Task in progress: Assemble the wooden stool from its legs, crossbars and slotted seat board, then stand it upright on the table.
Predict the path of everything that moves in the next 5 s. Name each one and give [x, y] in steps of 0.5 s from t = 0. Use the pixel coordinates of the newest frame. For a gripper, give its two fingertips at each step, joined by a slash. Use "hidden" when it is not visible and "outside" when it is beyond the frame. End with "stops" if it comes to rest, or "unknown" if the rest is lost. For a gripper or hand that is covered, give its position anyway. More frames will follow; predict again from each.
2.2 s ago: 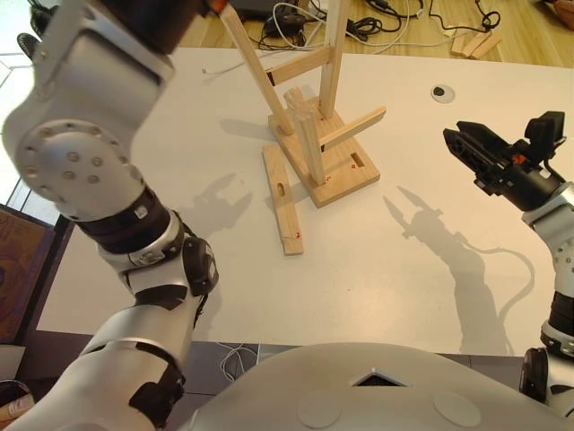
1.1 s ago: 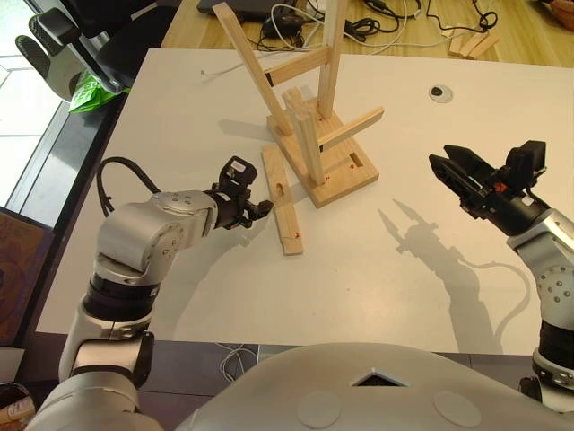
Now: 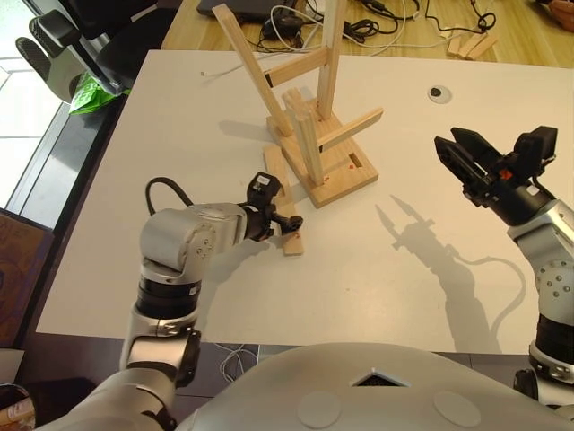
slotted wooden stool leg: [283, 199] [250, 196] [232, 184] hidden hidden [422, 13] [417, 14] [413, 15] [408, 16] [430, 20] [436, 55]
left gripper: [302, 220]/[284, 224] [250, 218]/[237, 225] [231, 206]/[221, 213] outside outside [421, 47]/[399, 11] [415, 46]/[393, 13] [409, 46]/[388, 14] [403, 45]/[382, 16] [395, 44]/[341, 7] outside
right gripper: [436, 137]/[451, 128] [441, 134]/[458, 125] [451, 116]/[470, 109] outside outside outside outside outside outside outside outside

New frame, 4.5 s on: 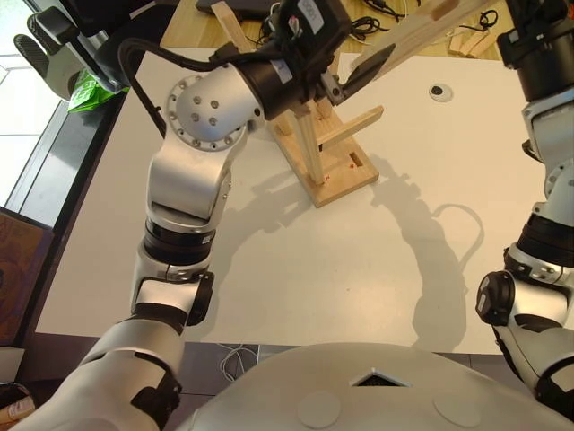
slotted wooden stool leg: [430, 20] [436, 55] [442, 90] [433, 101] [415, 97] [422, 101] [406, 98] [395, 98] [426, 114] [458, 131] [468, 134]
partly assembled wooden stool: [312, 117] [312, 117] [311, 117] [313, 118] [317, 118] [326, 123] [318, 125] [316, 125] [348, 123] [380, 122] [389, 121]
right gripper: outside outside [464, 72]/[474, 81] [445, 70]/[458, 77] [414, 68]/[432, 72] [419, 76]/[435, 79] [398, 76]/[415, 76] [384, 78]/[401, 76] [422, 93]/[435, 97] [461, 108]/[469, 118] [451, 136]/[460, 144]

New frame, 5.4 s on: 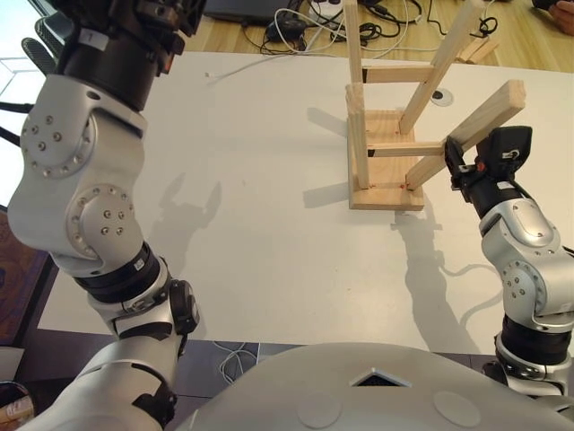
slotted wooden stool leg: [467, 133] [470, 131] [459, 133] [453, 134] [451, 136] [451, 135] [454, 135] [457, 134] [457, 135] [456, 138] [453, 132]
partly assembled wooden stool: [387, 120] [388, 119] [382, 117] [377, 117] [376, 118] [376, 117] [377, 117] [377, 119] [377, 120] [381, 123] [378, 117]
left gripper: outside outside [221, 0]/[148, 0] [215, 8]/[148, 2] [198, 39]/[148, 30] [177, 113]/[171, 117] [254, 66]/[248, 70] [242, 54]/[235, 57] outside outside outside
right gripper: [448, 137]/[458, 145] [465, 101]/[475, 112] [432, 129]/[450, 136] [450, 144]/[466, 145] [487, 166]/[497, 162] [513, 162]/[518, 162] [499, 118]/[504, 118] [549, 110]/[554, 108] outside [421, 138]/[425, 137] outside

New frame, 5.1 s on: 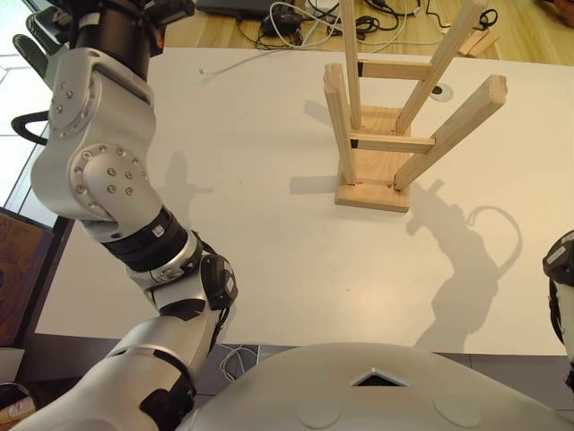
slotted wooden stool leg: [453, 130] [445, 132] [437, 135] [435, 136] [450, 127] [442, 105] [434, 127] [434, 127] [434, 127] [434, 127] [443, 117]
partly assembled wooden stool: [378, 115] [374, 115] [371, 114] [371, 114] [376, 112] [357, 108] [349, 123] stops
left gripper: outside outside outside [177, 80]/[171, 84] [333, 90]/[333, 96] [310, 81]/[310, 88] [290, 98]/[288, 105] [270, 97]/[269, 103] [250, 95]/[249, 101] [204, 95]/[203, 101] [210, 99]/[209, 105]
right gripper: outside outside outside [491, 151]/[496, 151] [440, 140]/[445, 138] [442, 126]/[447, 126] [424, 180]/[426, 177] [399, 189]/[402, 186] [374, 198]/[377, 195] [406, 187]/[409, 185] [395, 180]/[399, 177]

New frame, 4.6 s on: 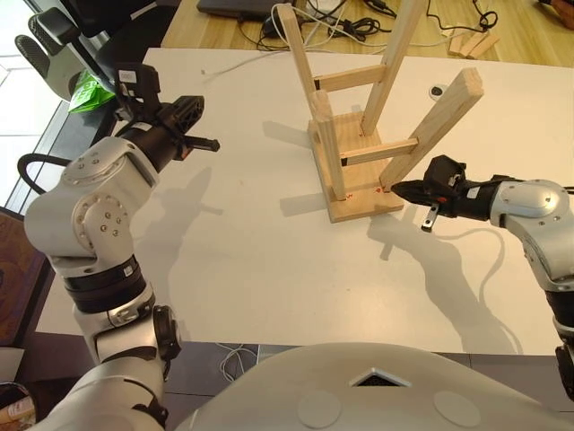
slotted wooden stool leg: [434, 127] [446, 115] [452, 97] [453, 83] [453, 78] [451, 76] [447, 75] [439, 72] stops
partly assembled wooden stool: [349, 123] [351, 120] [358, 118] [369, 119] [378, 122] [378, 123] [371, 120] [361, 115] stops
left gripper: [203, 96]/[202, 102] [212, 100]/[211, 106] [261, 59]/[259, 66] [305, 67]/[304, 73] [298, 88]/[297, 94] [286, 114]/[284, 119] [293, 141]/[292, 146] [302, 134]/[301, 139] [291, 147]/[290, 151] [302, 146]/[301, 150] [287, 139]/[286, 144]
right gripper: [391, 189]/[394, 186] [396, 178]/[400, 175] [407, 160]/[412, 157] [426, 151]/[430, 148] [453, 154]/[457, 151] [447, 175]/[451, 172] [422, 197]/[425, 193] [417, 184]/[420, 181] [417, 193]/[420, 190] [409, 197]/[413, 193] [416, 187]/[420, 184]

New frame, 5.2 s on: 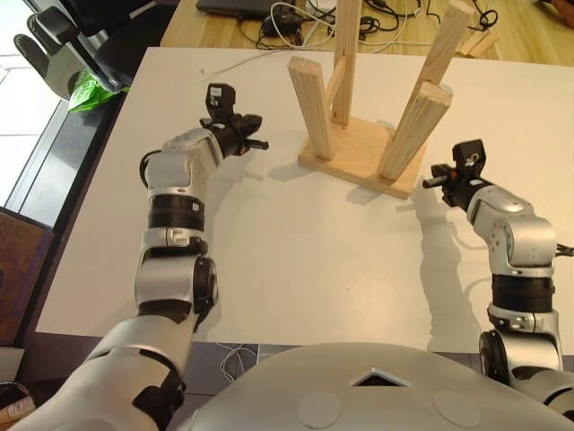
slotted wooden stool leg: [436, 71] [430, 72] [435, 77] [433, 75] [430, 74] [427, 75] [426, 75] [425, 76] [423, 76] [422, 76] [417, 77]
partly assembled wooden stool: [360, 115] [347, 112] [355, 121] [361, 123] [363, 126] [373, 133] [373, 133] [369, 131] [363, 129] [361, 128] [356, 128]
left gripper: [261, 117]/[260, 122] [305, 103]/[305, 109] [310, 152]/[310, 156] [304, 131]/[303, 135] [321, 139]/[321, 144] [311, 142]/[310, 145] [310, 175]/[308, 179] [306, 186]/[304, 191] [294, 182]/[293, 186] [275, 176]/[274, 181] [289, 182]/[289, 186]
right gripper: [431, 168]/[435, 165] [405, 141]/[410, 137] [434, 128]/[438, 126] [459, 122]/[463, 119] [456, 105]/[459, 101] [456, 176]/[459, 172] [439, 185]/[443, 181] [428, 189]/[432, 186] [424, 191]/[428, 188] [423, 193]/[427, 190] [419, 193]/[422, 190]

